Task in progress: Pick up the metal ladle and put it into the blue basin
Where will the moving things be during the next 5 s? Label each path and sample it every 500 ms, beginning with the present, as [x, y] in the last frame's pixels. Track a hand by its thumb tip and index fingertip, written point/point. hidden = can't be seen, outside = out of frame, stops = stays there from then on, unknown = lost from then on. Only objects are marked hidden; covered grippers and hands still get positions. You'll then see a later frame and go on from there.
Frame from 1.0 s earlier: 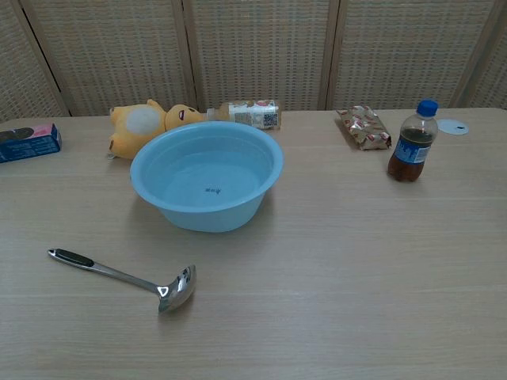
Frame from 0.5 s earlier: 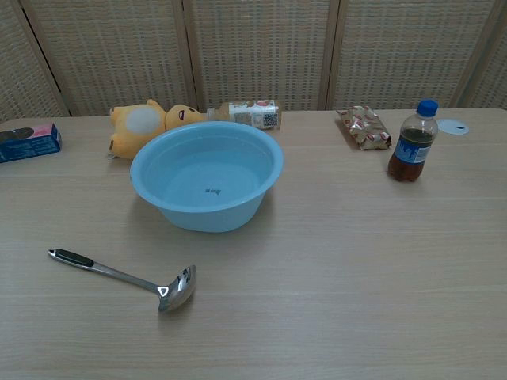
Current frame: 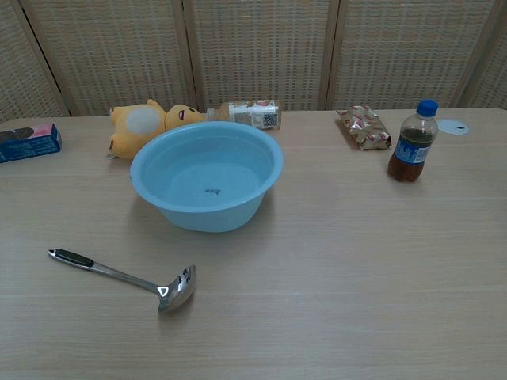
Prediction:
metal ladle with black handle: [130, 280] [130, 280] [130, 280] [130, 280] [130, 280] [130, 280] [127, 284] [133, 253] [148, 199] [170, 145] [193, 129]
left five-fingered robot hand: outside [0, 234]/[25, 206] [34, 250]/[54, 223] [58, 262]/[75, 241] [71, 266]/[86, 249] [79, 269]/[90, 257] [77, 266]/[86, 256] [73, 230]/[82, 217] [81, 177]/[89, 163] [101, 127]/[108, 114] [129, 108]/[135, 97]

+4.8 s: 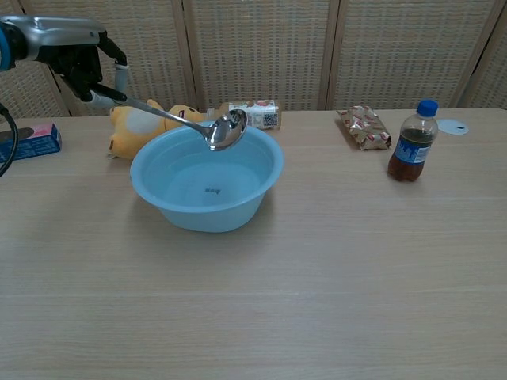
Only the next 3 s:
metal ladle with black handle: [184, 123] [207, 138] [204, 154] [202, 160] [205, 157] [209, 142] [204, 131]
left five-fingered robot hand: [115, 104]/[120, 92] [151, 114]/[156, 104] [157, 124]/[162, 116] [156, 130]/[161, 122] [157, 127]/[162, 119] [154, 111]/[159, 102] [147, 101]/[151, 91]

